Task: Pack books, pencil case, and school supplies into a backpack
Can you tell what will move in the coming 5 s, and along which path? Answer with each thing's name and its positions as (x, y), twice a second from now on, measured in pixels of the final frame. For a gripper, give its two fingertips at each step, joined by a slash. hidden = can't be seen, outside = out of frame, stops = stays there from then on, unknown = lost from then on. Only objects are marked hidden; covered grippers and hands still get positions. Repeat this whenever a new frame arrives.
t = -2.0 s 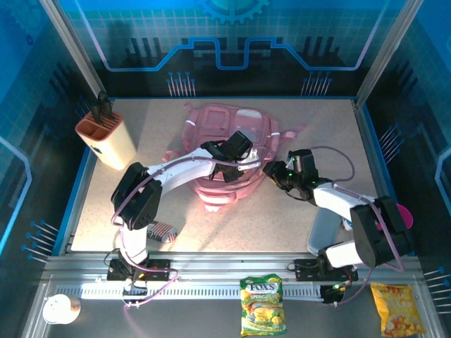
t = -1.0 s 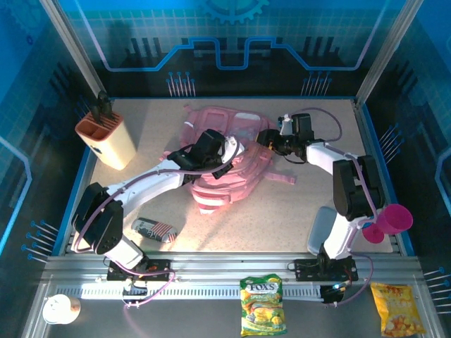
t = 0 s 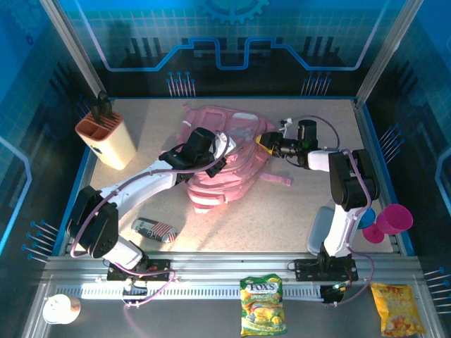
robot's right gripper: (257, 138)/(261, 144) (256, 143)/(261, 147) (256, 147)/(259, 150) (258, 149)/(261, 152) (260, 147)/(261, 148) (262, 147)/(262, 147) (265, 145)/(265, 145) (261, 151)/(262, 151) (252, 165)/(255, 165) (251, 167)/(252, 166) (242, 172)/(242, 171)

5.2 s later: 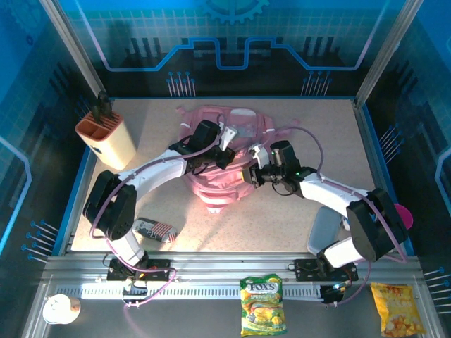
robot's left gripper: (238, 156)/(239, 156) (239, 154)/(240, 154) (240, 155)/(241, 155) (239, 156)/(244, 160) (233, 175)/(246, 175) (241, 180)/(251, 179) (245, 177)/(253, 176) (247, 177)/(250, 176) (235, 182)/(244, 181) (237, 180)/(241, 180) (231, 180)/(234, 180)
robot's right gripper: (243, 171)/(244, 170) (258, 157)/(265, 161) (252, 147)/(257, 155) (246, 143)/(251, 153) (243, 148)/(246, 153) stops

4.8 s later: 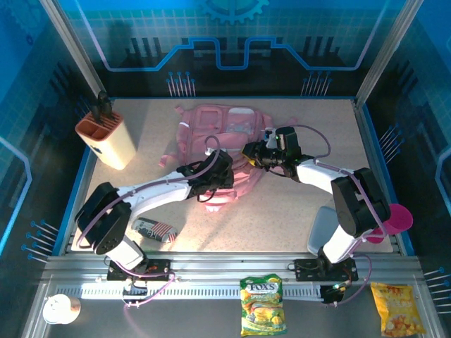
pink backpack: (223, 154) (223, 154) (227, 154) (231, 154) (236, 152) (237, 151) (237, 151) (237, 151) (231, 145) (226, 142) (226, 142)
robot's left gripper: (231, 180)/(236, 180) (234, 180)/(234, 180) (212, 180)/(212, 180) (223, 180)/(223, 180) (242, 183)/(242, 183) (240, 182)/(241, 182) (221, 177)/(222, 177) (211, 156)/(211, 156) (188, 147)/(202, 146) (172, 147)/(196, 143) (171, 148)/(194, 144)
robot's right gripper: (243, 149)/(246, 154) (243, 149)/(246, 153) (253, 145)/(255, 148) (252, 146)/(256, 154) (249, 152)/(254, 161) (252, 153)/(253, 155) (256, 149)/(258, 152) (256, 147)/(258, 149) (246, 142)/(247, 145) (252, 147)/(267, 155) (293, 189)/(318, 197)

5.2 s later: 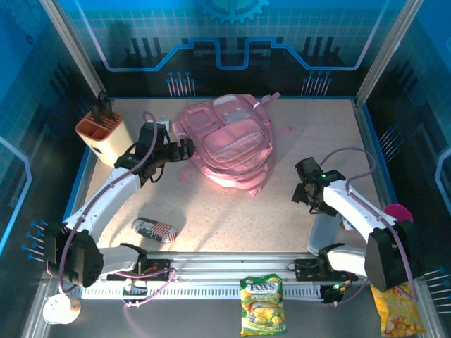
blue-grey pencil case: (324, 231) (323, 230) (311, 208) (309, 204) (308, 204) (307, 204) (308, 199) (308, 195) (305, 191) (303, 187) (286, 173)
robot's left gripper: (171, 148)/(194, 144) (171, 148)/(194, 144) (171, 149)/(194, 145) (173, 150)/(196, 147) (176, 151)/(198, 147) (180, 152)/(202, 149) (217, 151)/(235, 158) (238, 153)/(249, 161) (240, 153)/(247, 159) (243, 152)/(243, 153) (238, 138)/(238, 138)
robot's right gripper: (305, 196)/(330, 207) (308, 203)/(330, 217) (299, 180)/(317, 195) (305, 178)/(327, 194) (297, 200)/(320, 213) (295, 205)/(317, 218) (298, 201)/(314, 210) (298, 195)/(313, 204) (296, 193)/(311, 203) (295, 192)/(311, 201) (281, 177)/(297, 184)

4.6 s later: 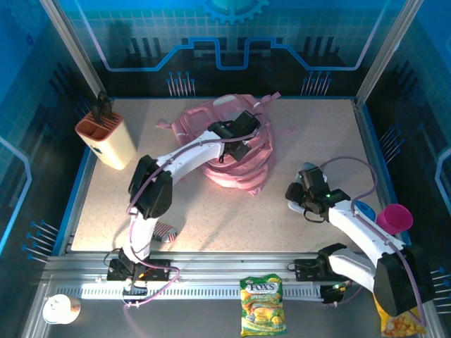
pink backpack: (226, 142) (230, 151) (235, 153) (235, 154) (235, 154) (236, 153) (236, 153) (237, 153) stops
blue-grey pencil case: (303, 187) (281, 170) (256, 155) (245, 148) (242, 146) hidden hidden hidden hidden hidden hidden
robot's left gripper: (242, 149)/(242, 149) (239, 138)/(239, 138) (245, 131)/(245, 131) (247, 128)/(247, 128) (247, 131)/(247, 131) (247, 131)/(247, 131) (247, 131)/(247, 131) (251, 133)/(251, 133) (257, 138)/(270, 140) (205, 152)/(215, 144) (206, 158)/(211, 149)
robot's right gripper: (295, 190)/(310, 199) (273, 175)/(288, 180) (244, 154)/(257, 161) (238, 143)/(254, 153) (246, 156)/(257, 163) (238, 156)/(244, 160) (233, 143)/(238, 147) (260, 148)/(268, 156) (279, 149)/(295, 160) (276, 151)/(291, 162) (268, 150)/(286, 162)

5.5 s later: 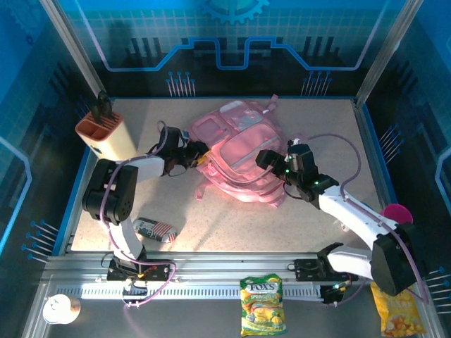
pink backpack: (240, 151) (240, 151) (236, 148) (232, 144) stops
robot's right gripper: (263, 153)/(281, 164) (252, 153)/(269, 163) (247, 137)/(263, 145) (244, 145)/(263, 147) (221, 164)/(232, 165) (214, 162)/(221, 163) (214, 158)/(220, 159) (215, 157)/(218, 157) (212, 156)/(218, 157) (216, 155)/(218, 155) (230, 163)/(231, 163)

